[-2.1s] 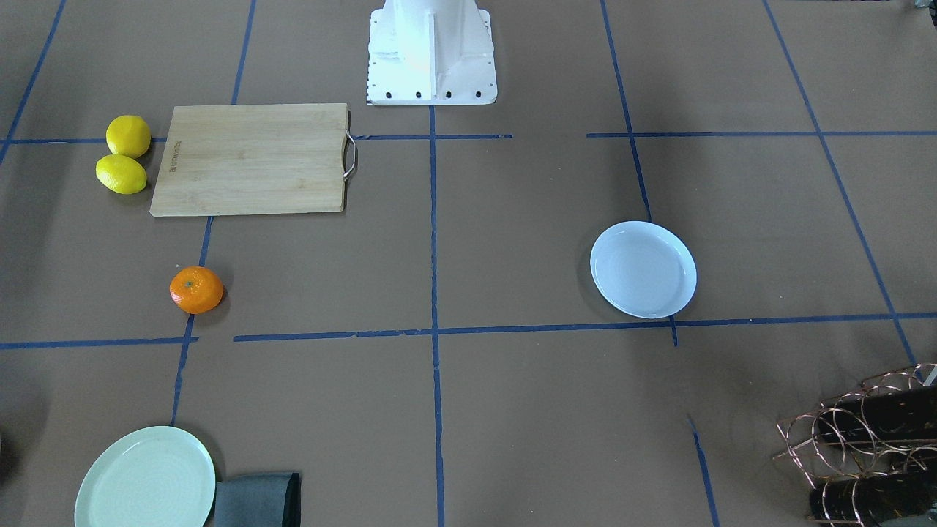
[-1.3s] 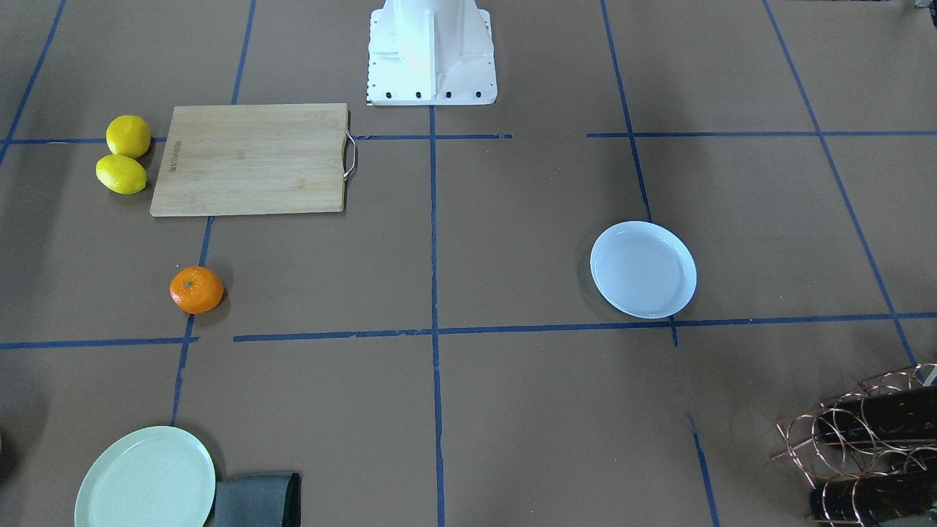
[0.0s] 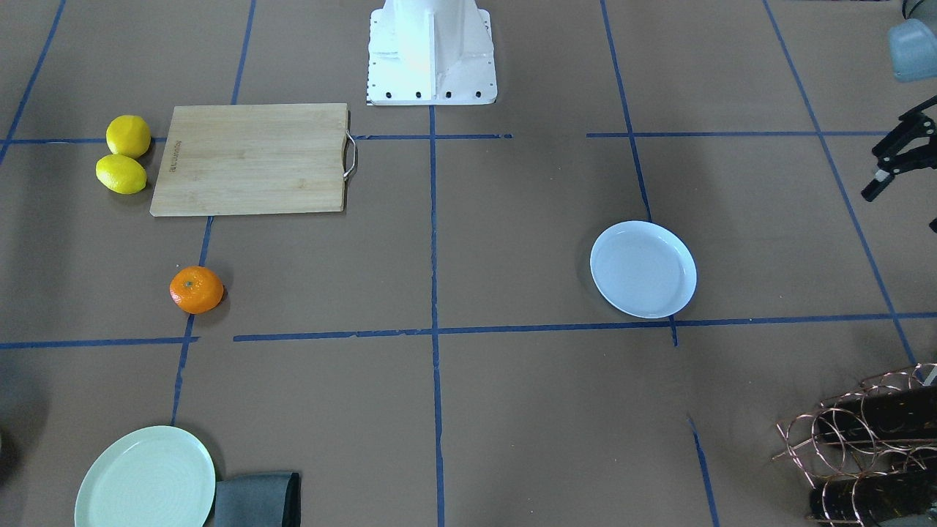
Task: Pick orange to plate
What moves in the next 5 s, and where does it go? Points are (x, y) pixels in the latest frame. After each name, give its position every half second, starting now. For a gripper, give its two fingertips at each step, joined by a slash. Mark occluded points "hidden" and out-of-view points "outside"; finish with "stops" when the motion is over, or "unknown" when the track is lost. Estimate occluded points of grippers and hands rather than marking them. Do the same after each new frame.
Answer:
pale blue plate: (643, 269) (643, 269) (643, 269) (643, 269) (641, 270) (618, 274) (554, 284) (498, 281) (443, 279) (430, 278) (430, 278)
robot's left gripper: (903, 238)/(840, 209) (786, 259)/(734, 251) (747, 261)/(704, 260) (717, 267)/(682, 267) (701, 273)/(682, 274) (676, 273)/(675, 273) (601, 286)/(599, 285) (495, 278)/(494, 278) (486, 273)/(469, 273) (581, 274)/(525, 265) (814, 285)/(739, 269)

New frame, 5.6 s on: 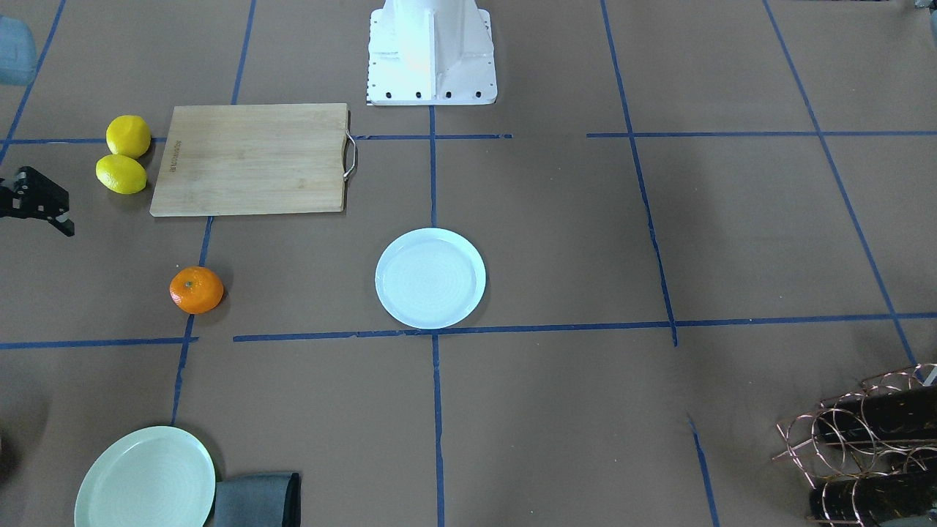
orange: (196, 290) (196, 290) (196, 290) (196, 290) (208, 289) (271, 284) (325, 280) (366, 278) (408, 276) (430, 275) (431, 274)
robot's right gripper: (70, 233)/(0, 255) (158, 265)/(97, 280) (202, 284)/(146, 296) (216, 288)/(160, 300) (225, 289)/(174, 299) (278, 289)/(235, 297) (369, 271)/(325, 275) (440, 268)/(398, 268) (449, 278)/(407, 277) (464, 277)/(413, 275) (416, 287)/(356, 290)

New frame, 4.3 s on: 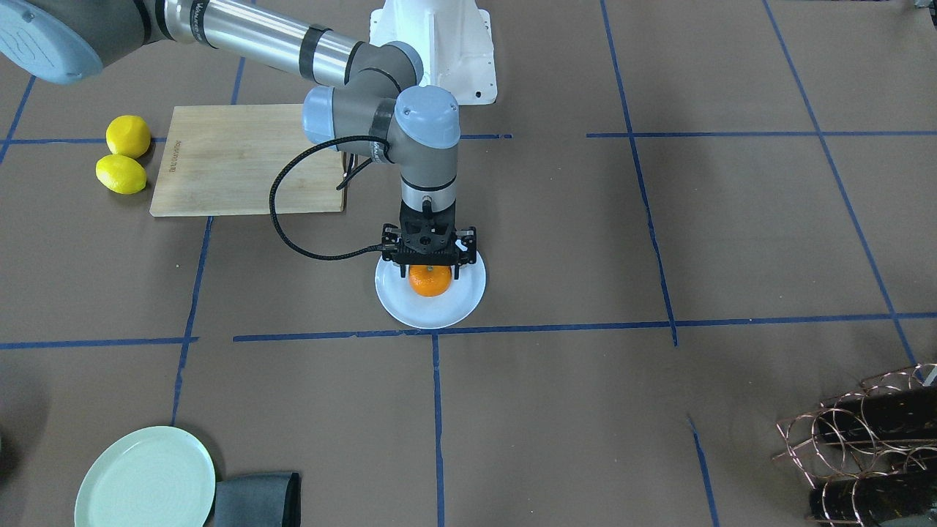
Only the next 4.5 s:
robot's right gripper: (452, 278)/(408, 277) (462, 281)/(407, 281) (323, 282)/(259, 292) (113, 263)/(39, 284) outside outside outside stops

